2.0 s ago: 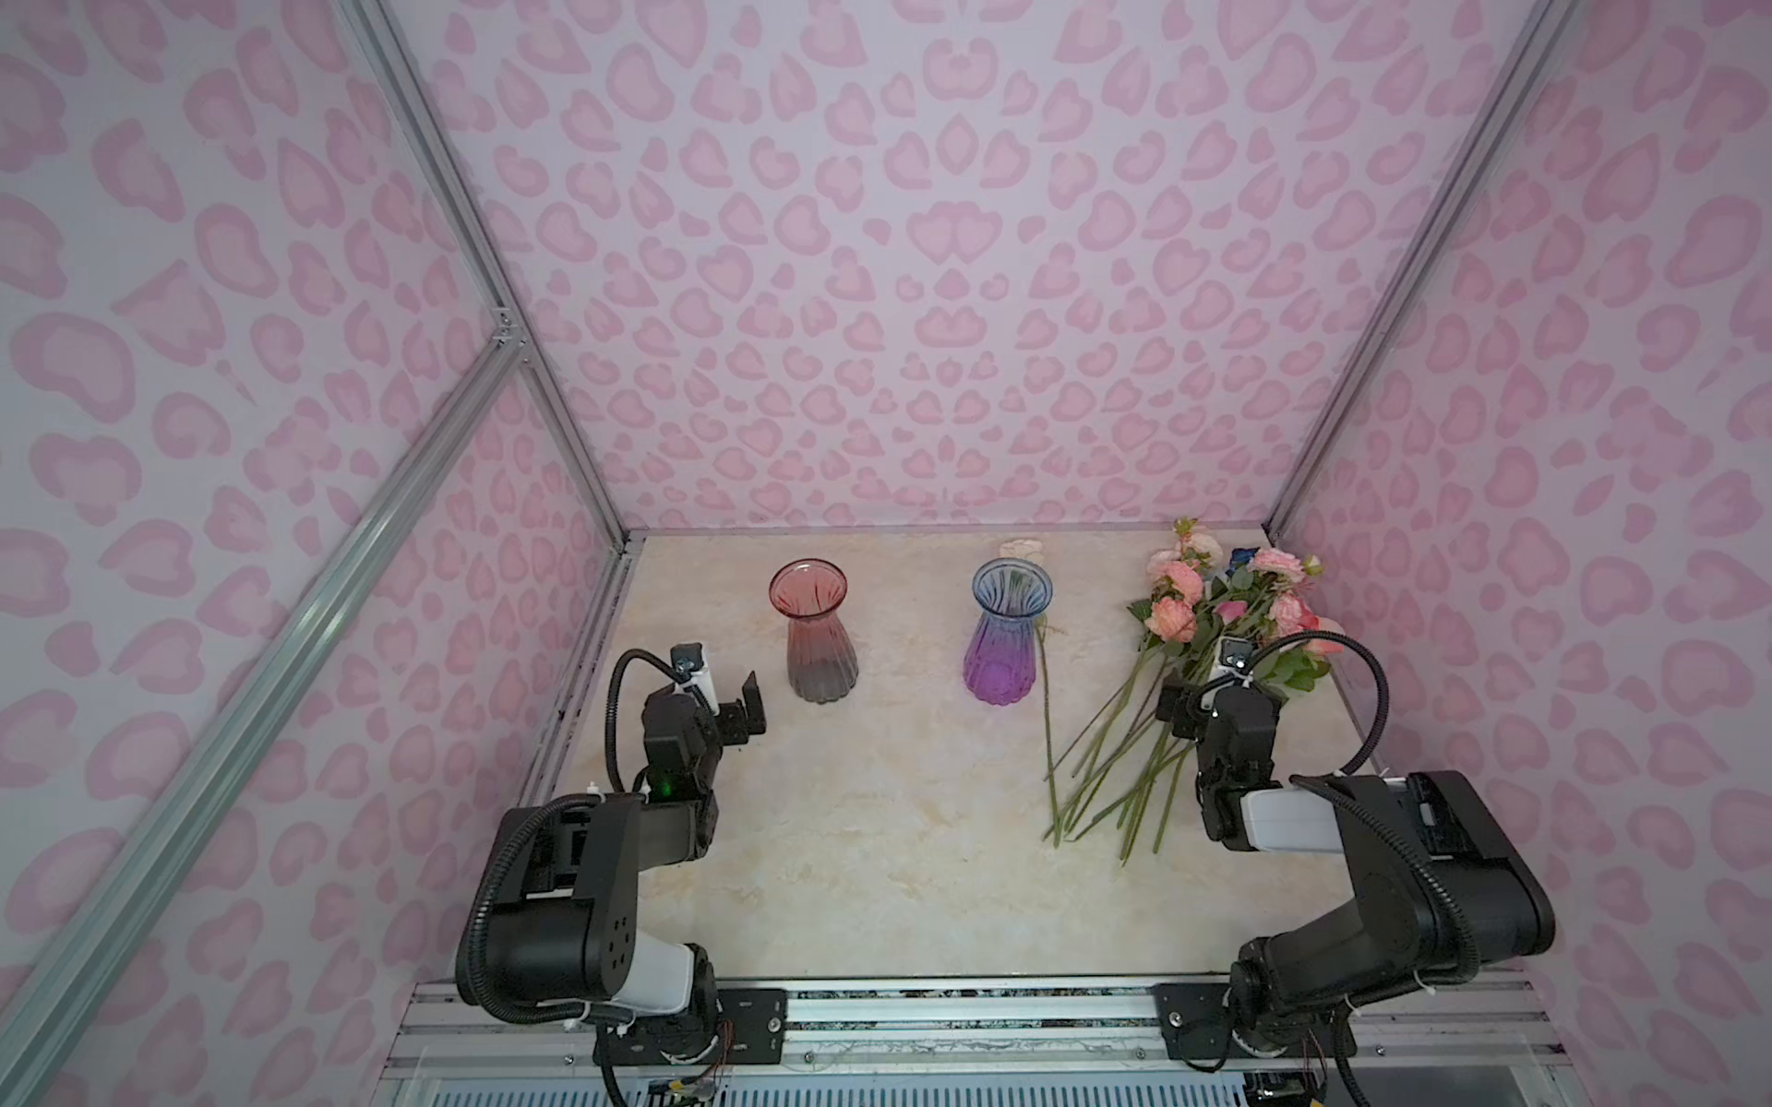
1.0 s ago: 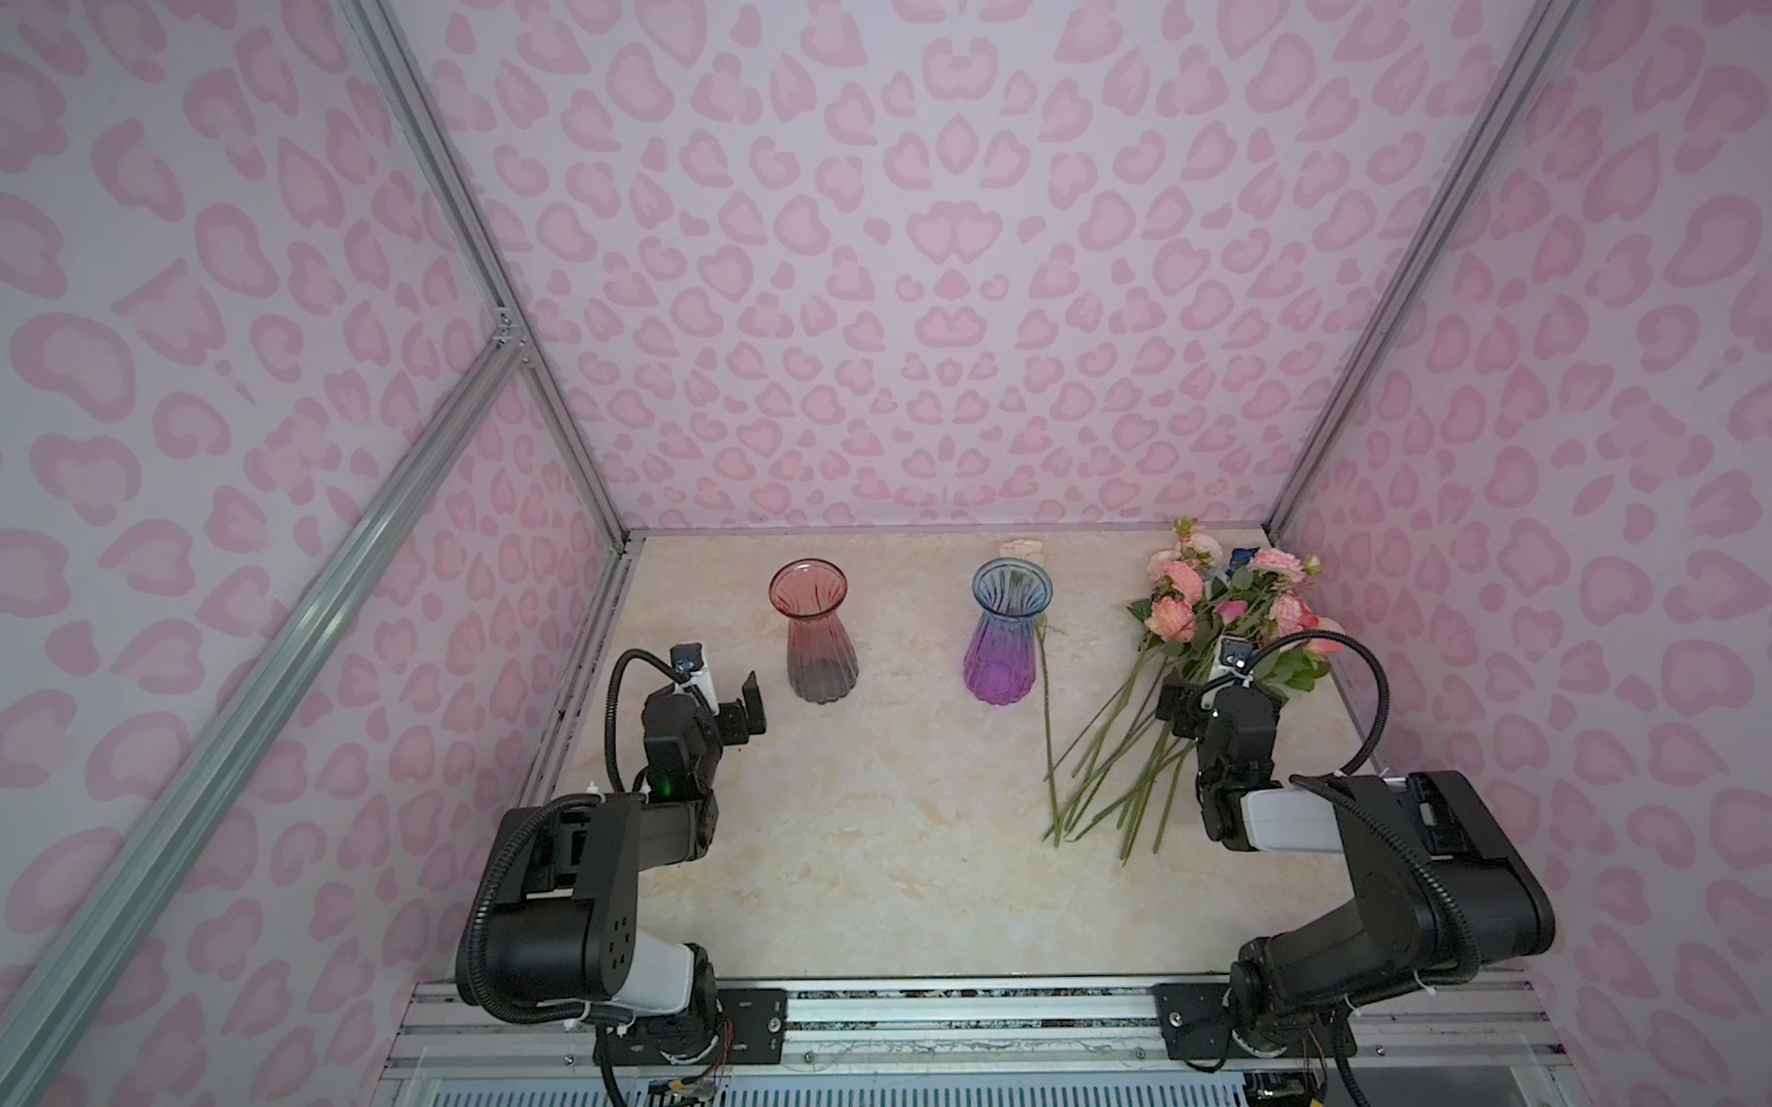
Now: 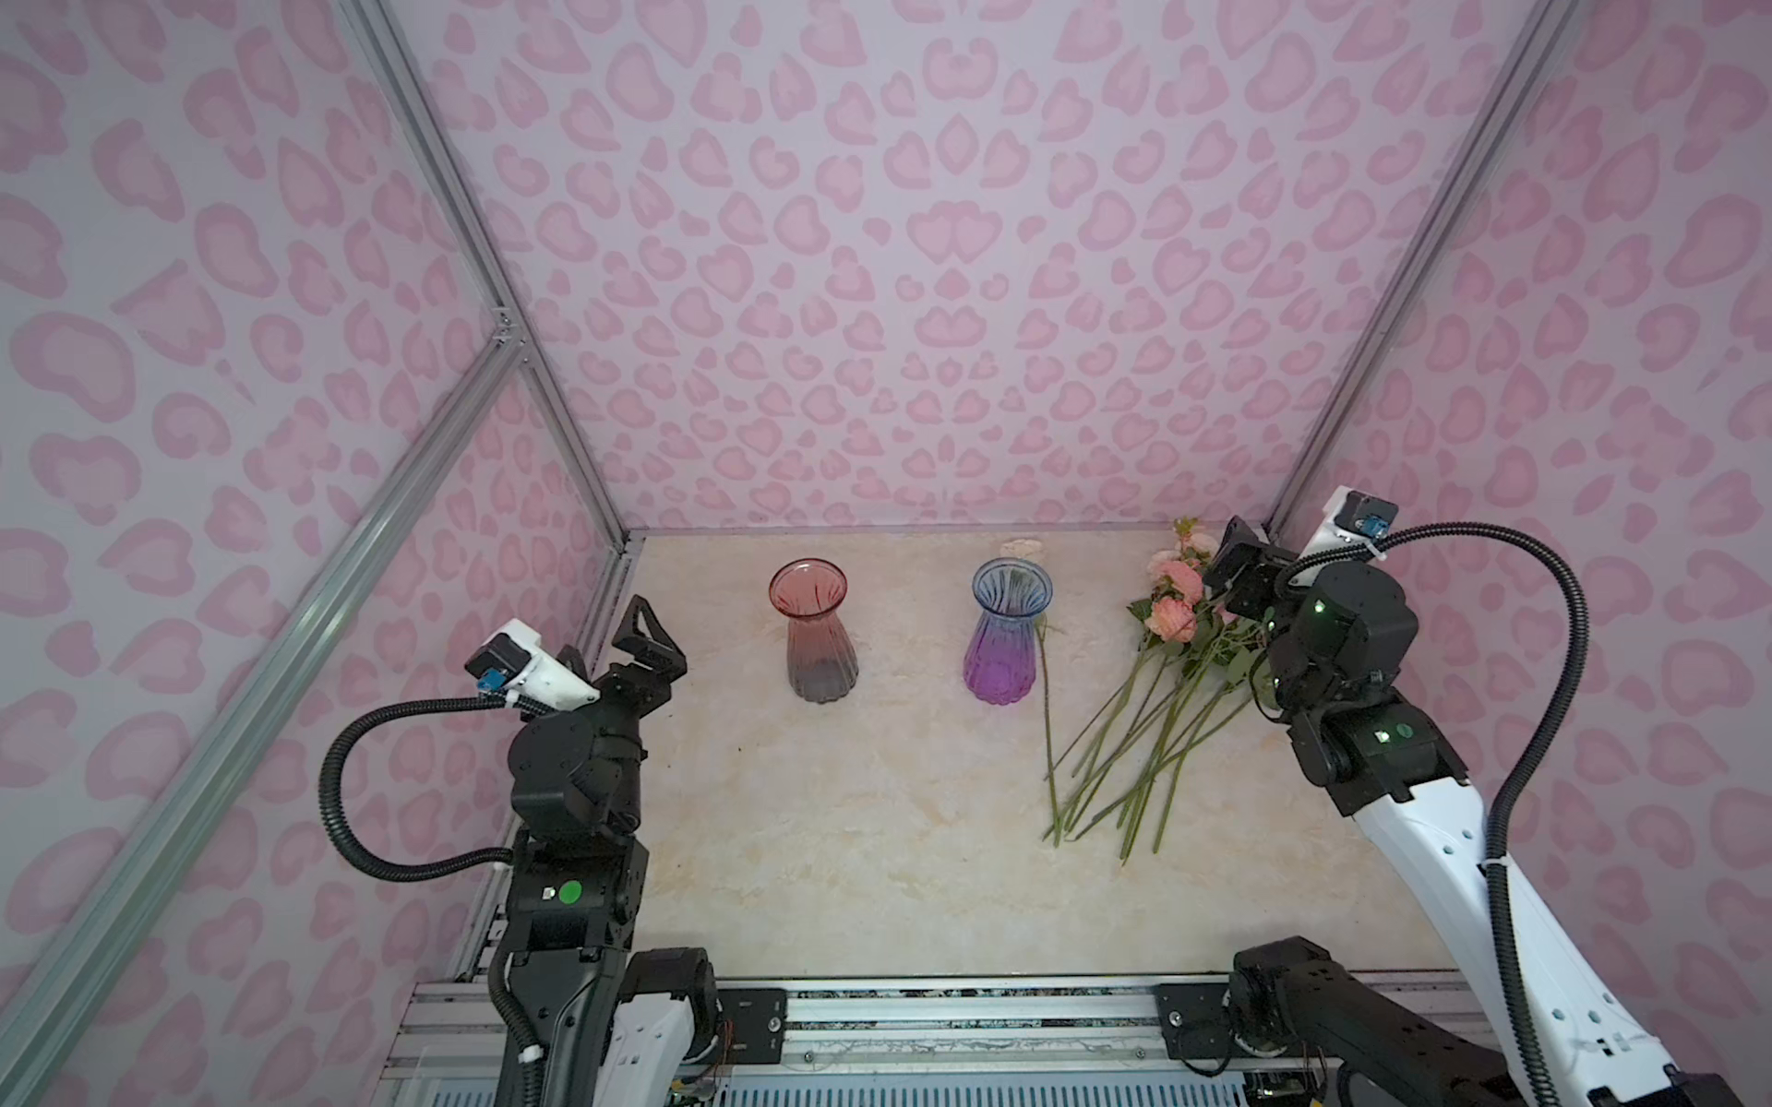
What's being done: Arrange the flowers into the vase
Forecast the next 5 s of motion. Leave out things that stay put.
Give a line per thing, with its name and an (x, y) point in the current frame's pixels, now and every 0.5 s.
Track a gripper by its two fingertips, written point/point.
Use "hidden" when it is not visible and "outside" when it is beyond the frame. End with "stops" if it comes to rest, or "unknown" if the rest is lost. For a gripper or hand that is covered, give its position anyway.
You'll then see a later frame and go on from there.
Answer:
blue and purple glass vase: (1005, 631) (1005, 631) (1005, 631) (1004, 627) (998, 629) (994, 641) (990, 654) (978, 662) (966, 671) stops
robot's left gripper: (579, 645)/(645, 600) (694, 706)/(734, 672) (732, 746)/(770, 714) (739, 753)/(777, 720) (739, 754)/(777, 722) (738, 753)/(777, 721) (739, 752)/(778, 720) (740, 752)/(779, 721) (741, 752)/(780, 721) (740, 751)/(780, 720) (794, 792)/(832, 767)
robot's right gripper: (1235, 523)/(1321, 551) (1101, 531)/(1134, 539) (1031, 563)/(1064, 566) (1028, 587)/(1043, 588) (1019, 589)/(1024, 589) (1027, 596)/(1032, 597) (1012, 623)/(1016, 624) (981, 640)/(989, 641) (975, 622)/(996, 624) (1097, 583)/(1113, 588) (1035, 635)/(1053, 636)

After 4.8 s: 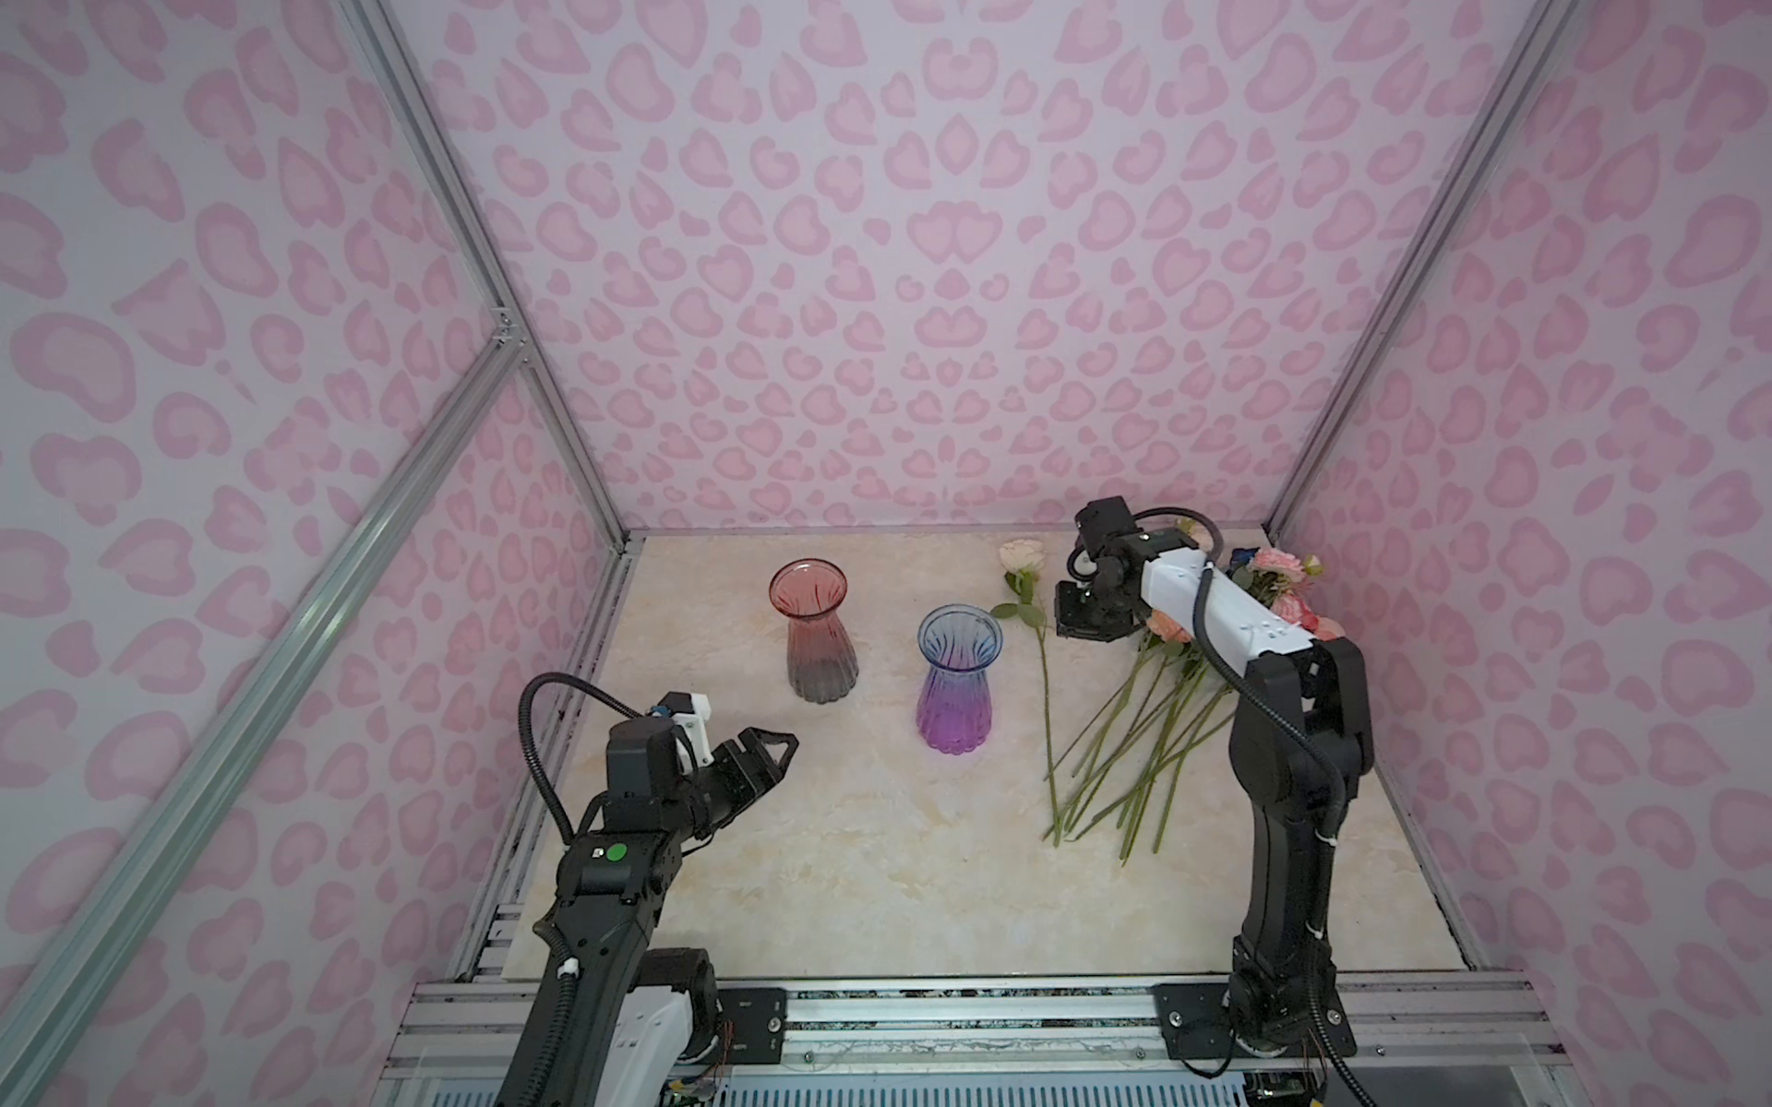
white rose: (1038, 661) (1038, 661) (1034, 611) (1044, 562) (1089, 425) (1044, 442) (975, 504) (977, 526) stops
robot's left gripper: (761, 772)/(796, 741) (804, 798)/(841, 775) (800, 760)/(842, 740) (796, 756)/(839, 738) (795, 754)/(839, 736) (796, 754)/(839, 736) (792, 766)/(835, 745) (790, 768)/(833, 744) (796, 785)/(835, 757) (809, 794)/(848, 768) (808, 789)/(849, 762)
robot's right gripper: (1058, 631)/(1075, 633) (1033, 652)/(1047, 652) (1034, 617)/(1035, 617) (1052, 571)/(1053, 571) (1080, 458)/(1081, 458) (1036, 402)/(1037, 402) (974, 534)/(975, 534) (978, 547)/(1003, 543) (1142, 582)/(1168, 589) (1126, 649)/(1143, 660) (1145, 641)/(1158, 651)

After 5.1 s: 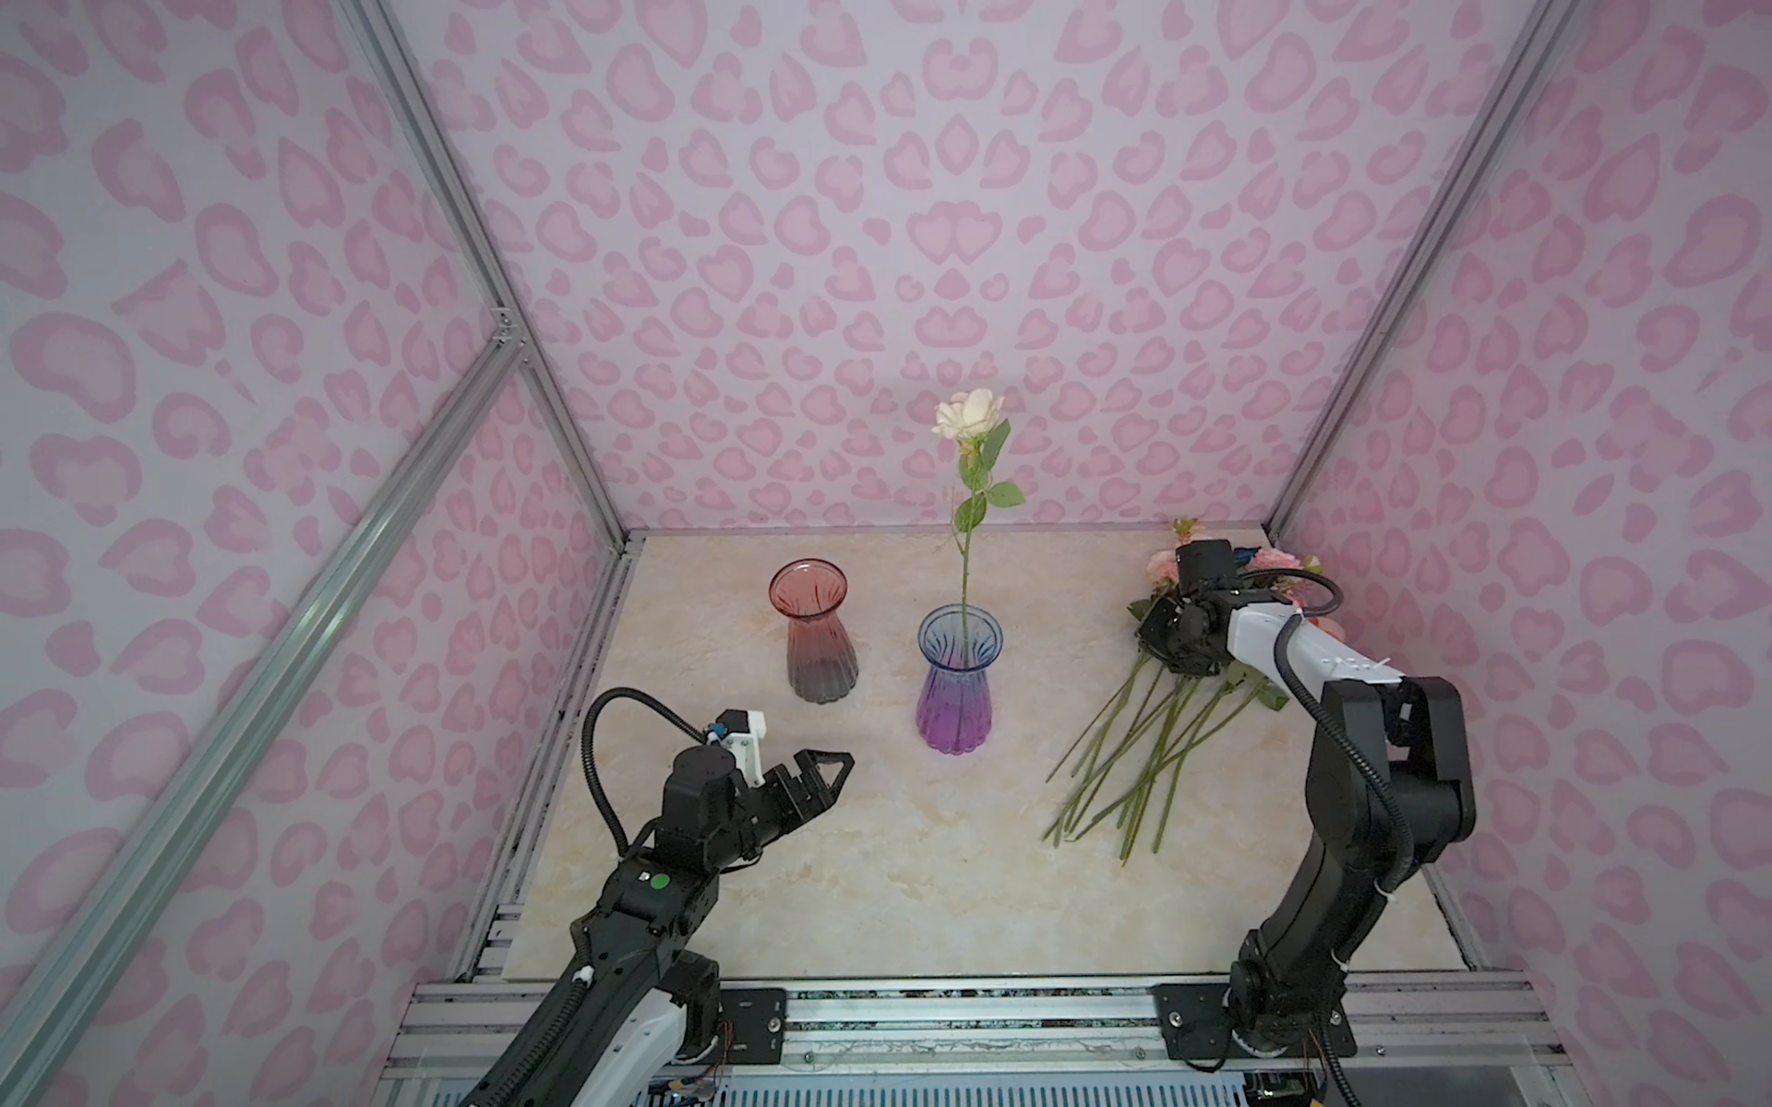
blue rose: (1168, 645) (1168, 631) (1160, 545) (1149, 374) (1047, 343) (1012, 507) (1029, 533) stops
peach peony stem: (1141, 661) (1138, 659) (1135, 656) (1138, 656) (1138, 656) (1138, 656) (1138, 656) (1138, 656) (1138, 656) (1156, 605) (1181, 532)
robot's left gripper: (809, 787)/(851, 761) (810, 789)/(852, 763) (812, 768)/(855, 745) (807, 751)/(850, 732) (789, 756)/(834, 739) (784, 769)/(829, 750) (787, 773)/(832, 753) (807, 777)/(847, 758) (810, 778)/(848, 761) (810, 767)/(852, 748) (808, 761)/(850, 743)
robot's right gripper: (1145, 643)/(1157, 652) (1149, 656)/(1150, 656) (1133, 575)/(1134, 575) (1101, 477)/(1102, 478) (1010, 456)/(1011, 456) (983, 558)/(997, 557) (1067, 559)/(1095, 562) (1163, 620)/(1181, 628) (1125, 666)/(1135, 670) (1126, 627)/(1127, 627) (1155, 552)/(1157, 553)

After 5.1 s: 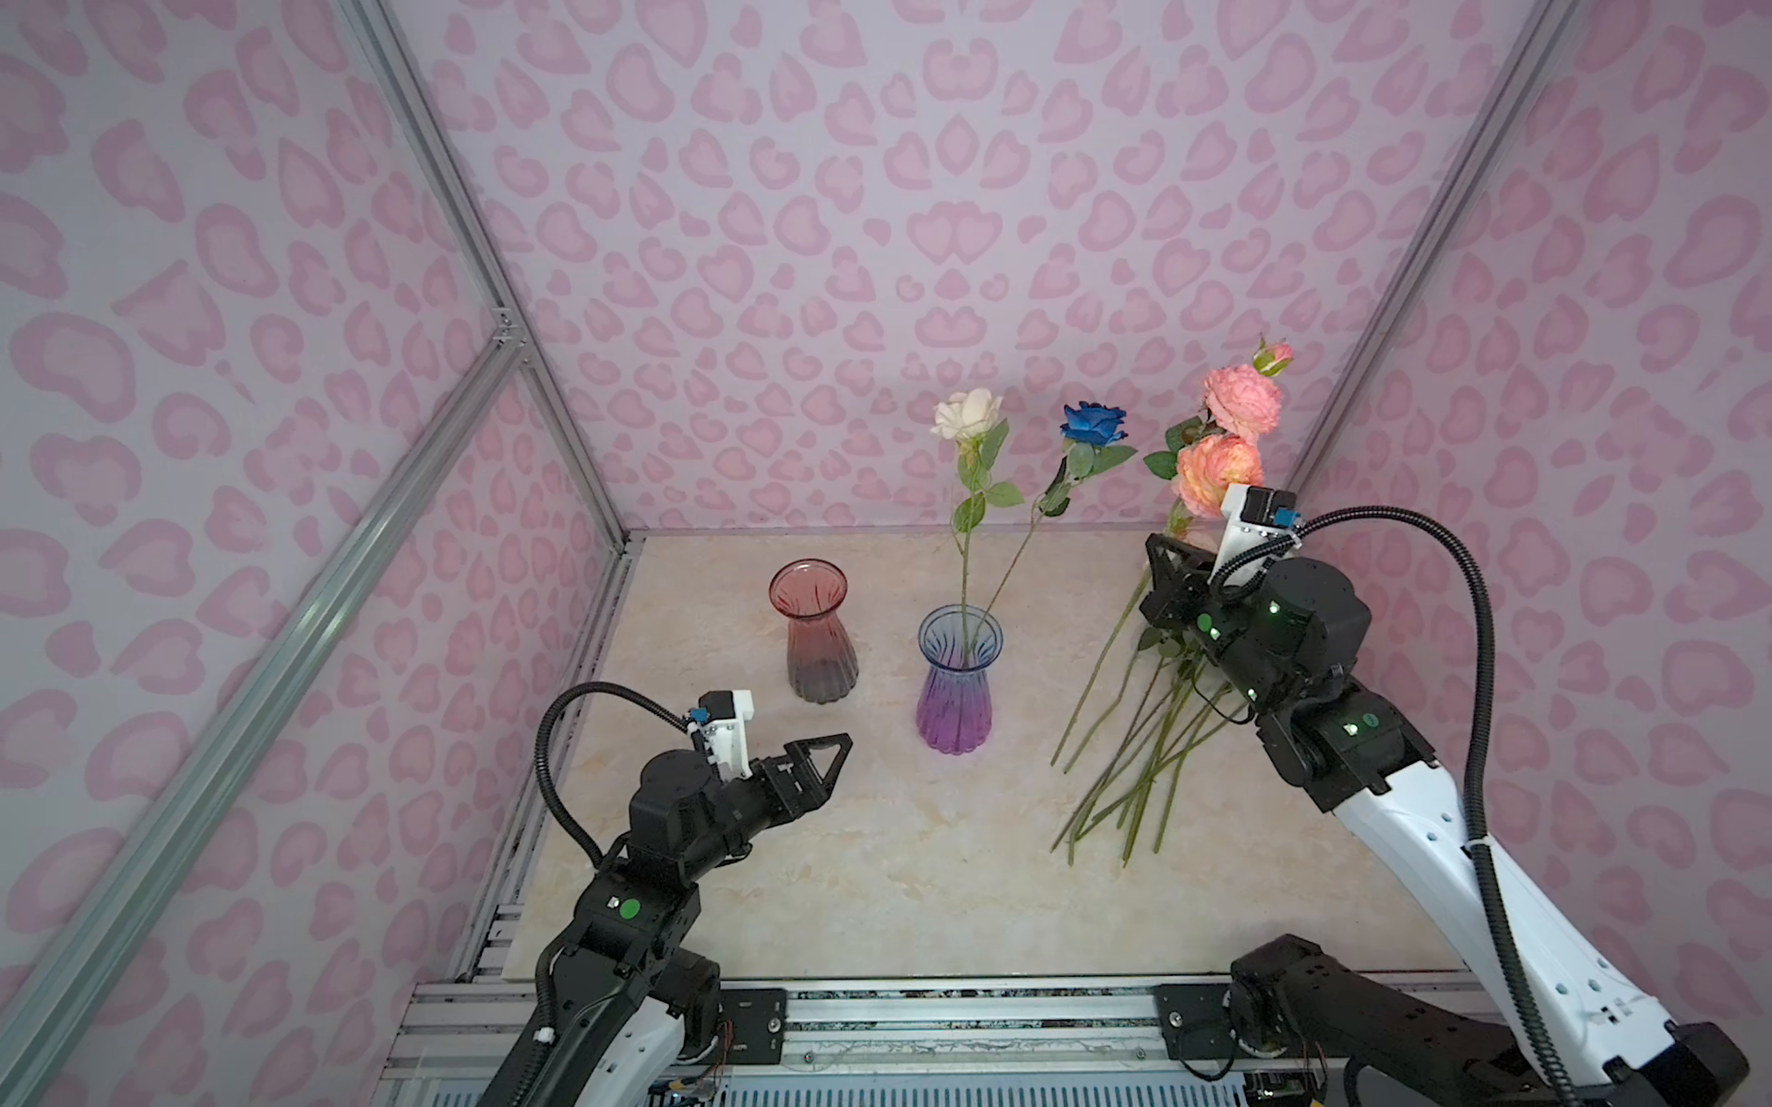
peach peony stem: (1188, 509) (1079, 396) (984, 404) (937, 515) (926, 537) stops
pale pink multi-bloom stem: (1202, 673) (1202, 673) (1202, 673) (1202, 673) (1202, 673) (1202, 673) (1202, 665) (1202, 648) (1229, 487) (1199, 293) (1082, 345)
robot's left gripper: (806, 757)/(848, 740) (769, 755)/(809, 745) (767, 765)/(806, 754) (771, 768)/(811, 754) (773, 763)/(814, 750) (813, 765)/(852, 754) (846, 778)/(890, 773) (840, 757)/(887, 752) (826, 743)/(876, 739) (760, 752)/(811, 737) (766, 760)/(816, 746)
robot's right gripper: (1153, 537)/(1154, 538) (1035, 454)/(1037, 453) (964, 452)/(965, 452) (935, 555)/(950, 548) (1024, 551)/(1049, 545) (1198, 656)/(1218, 666) (1184, 679)/(1194, 685) (1187, 649)/(1189, 650) (1182, 539)/(1184, 539) (1115, 405)/(1117, 406) (1022, 392)/(1024, 392)

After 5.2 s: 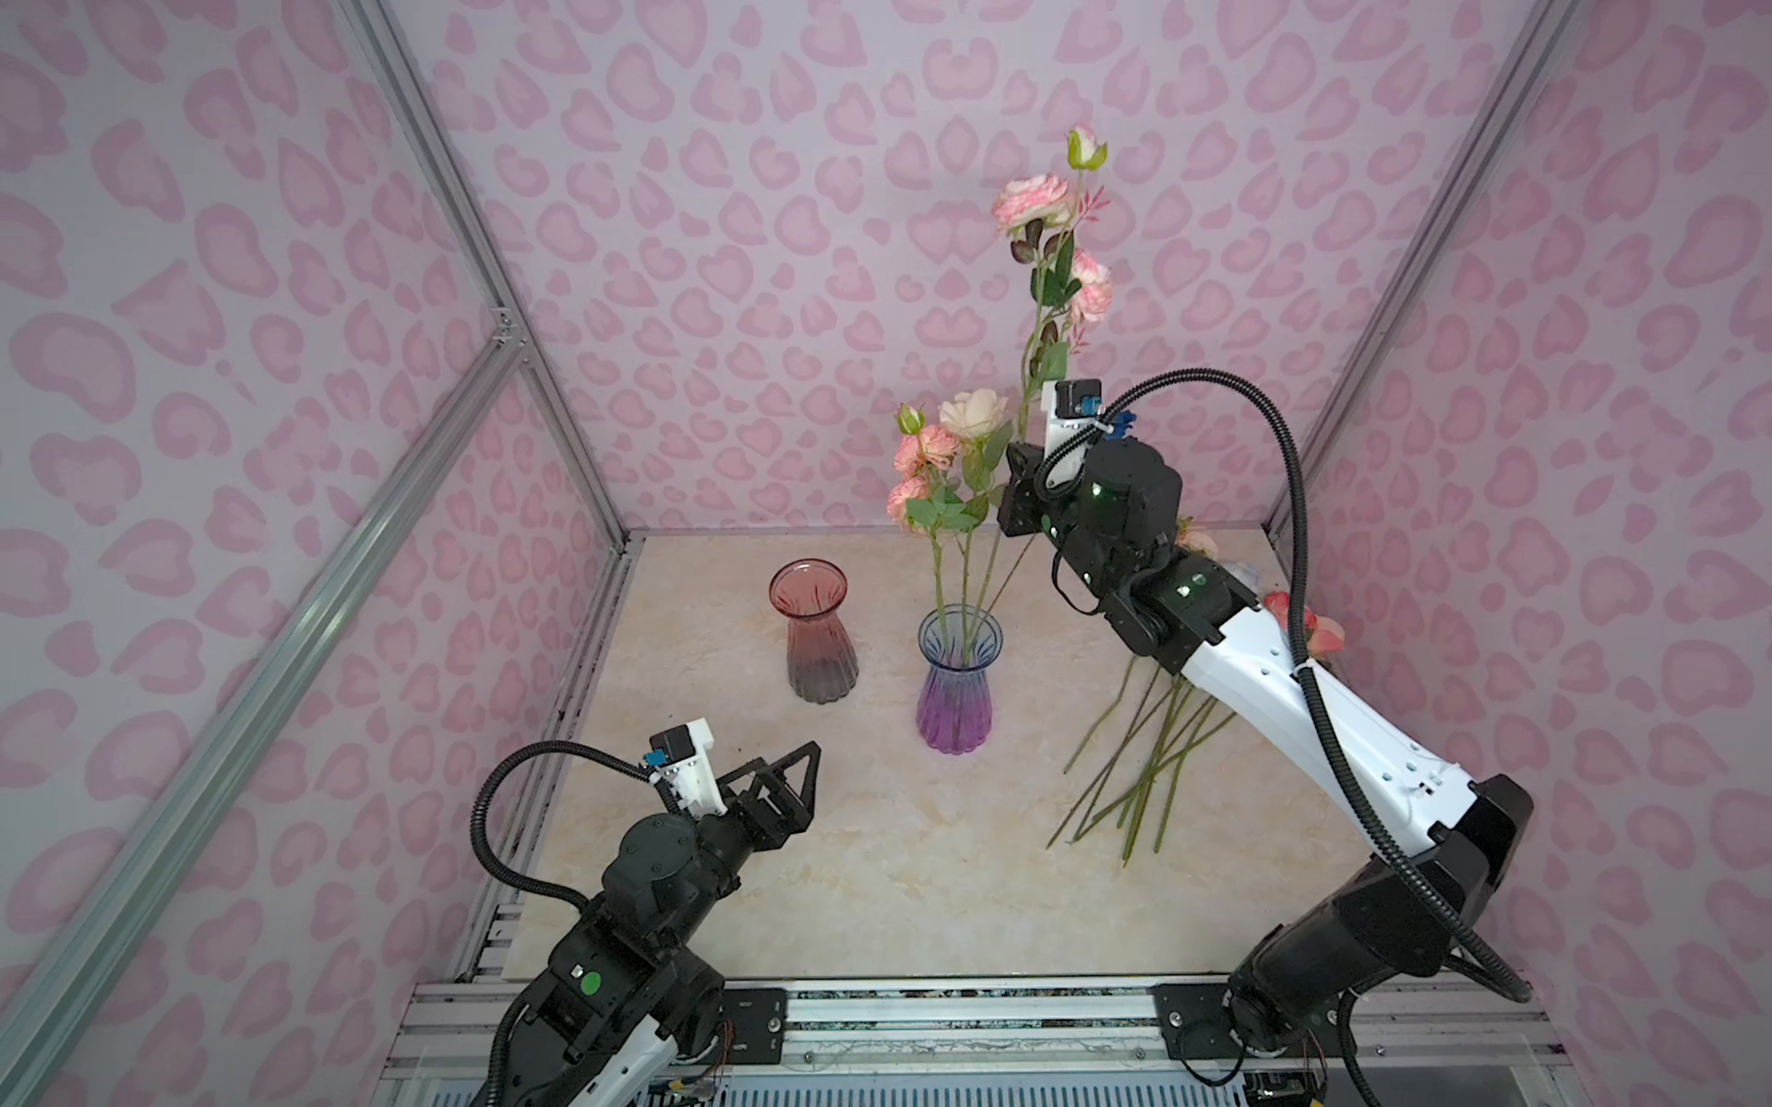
pale pink multi-bloom stem: (1036, 365) (1013, 449) (1008, 469) stops
hot pink rose: (1157, 697) (1157, 697) (1157, 697) (1157, 697) (1157, 697) (1157, 697) (1160, 700) (1158, 698) (1154, 684) (1157, 620) (1184, 488)
robot's left gripper: (766, 761)/(817, 747) (770, 765)/(821, 750) (772, 766)/(824, 750) (780, 763)/(831, 749) (855, 766)/(901, 761) (849, 767)/(895, 763) (846, 765)/(894, 761) (848, 757)/(899, 752) (847, 754)/(900, 752) (840, 749)/(895, 747) (808, 743)/(865, 736)
robot's right gripper: (1009, 448)/(1010, 448) (992, 570)/(1006, 567) (986, 573)/(1006, 569) (1040, 570)/(1068, 567) (1185, 650)/(1197, 656) (1189, 667)/(1200, 674) (1190, 665)/(1199, 672) (1185, 653)/(1194, 661) (1183, 658)/(1183, 658) (1194, 584)/(1194, 584) (1215, 456)/(1215, 456)

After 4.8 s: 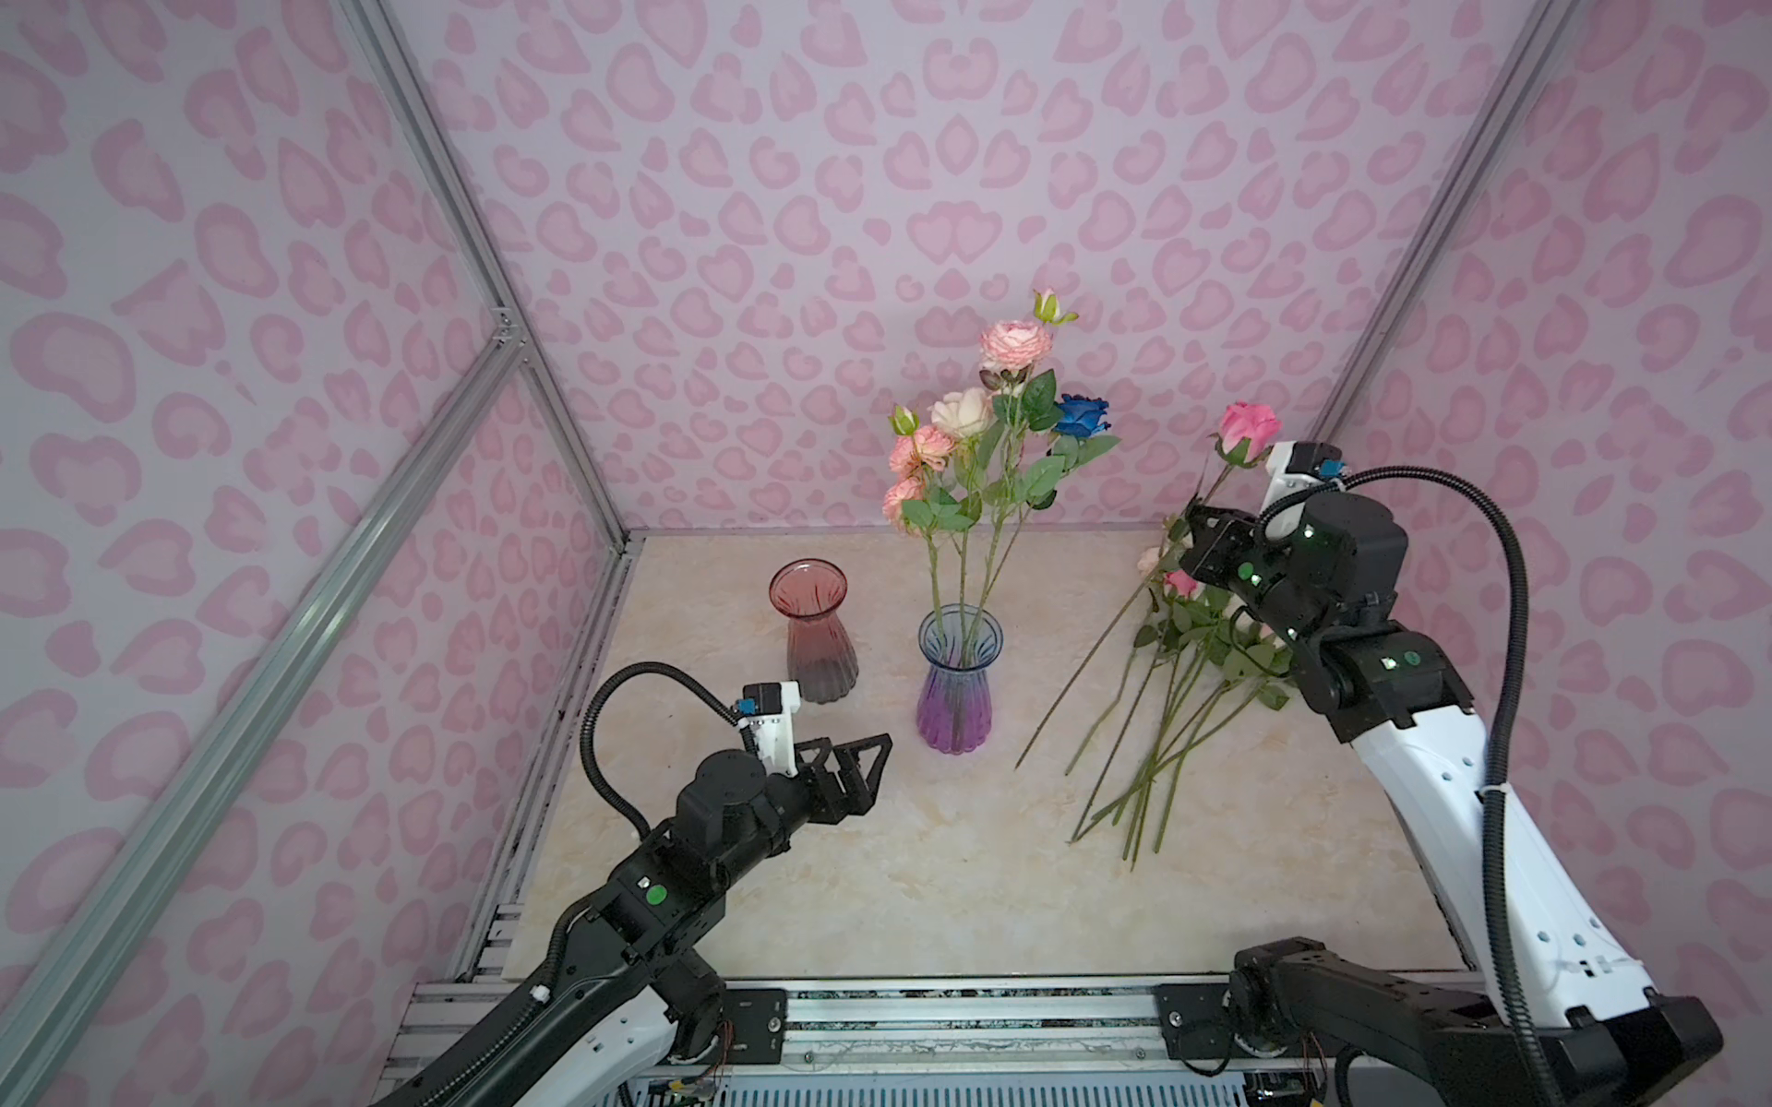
hot pink rose: (1163, 553) (1178, 435) (1044, 493) (986, 565) (997, 555) stops
light pink rose: (1221, 689) (1221, 689) (1221, 689) (1221, 689) (1221, 689) (1221, 689) (1219, 687) (1217, 685) (1215, 659) (1211, 536) (1147, 424)
robot's left gripper: (832, 742)/(888, 740) (782, 755)/(837, 740) (768, 764)/(822, 748) (768, 768)/(824, 751) (778, 771)/(834, 754) (864, 772)/(912, 771) (837, 768)/(888, 769) (828, 764)/(883, 764) (823, 760)/(880, 760) (816, 751)/(874, 752) (776, 764)/(828, 754)
robot's right gripper: (1194, 511)/(1194, 511) (1199, 374)/(1200, 374) (1065, 440)/(1066, 440) (994, 522)/(1020, 517) (1127, 528)/(1159, 529) (1218, 666)/(1239, 683) (1204, 687)/(1214, 697) (1203, 689)/(1211, 697) (1212, 642)/(1213, 643) (1181, 526)/(1182, 526) (1101, 463)/(1103, 462)

